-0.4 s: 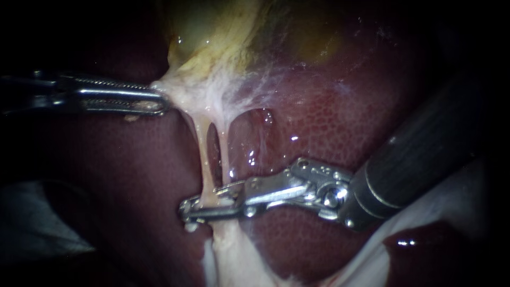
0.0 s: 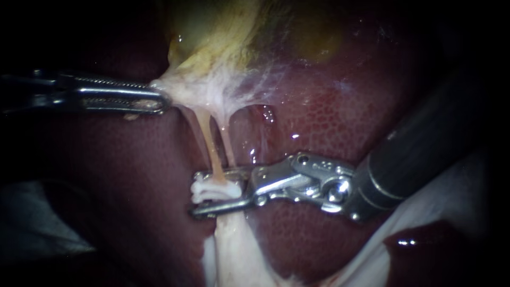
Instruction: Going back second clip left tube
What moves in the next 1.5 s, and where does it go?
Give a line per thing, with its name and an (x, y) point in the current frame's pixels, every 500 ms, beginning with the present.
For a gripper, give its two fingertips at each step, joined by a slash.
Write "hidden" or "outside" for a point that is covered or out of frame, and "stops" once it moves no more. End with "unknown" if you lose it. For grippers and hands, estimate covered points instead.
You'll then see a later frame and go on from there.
right gripper: (194, 175)/(190, 212) (233, 146)/(229, 189) (279, 140)/(276, 187) (307, 137)/(305, 186)

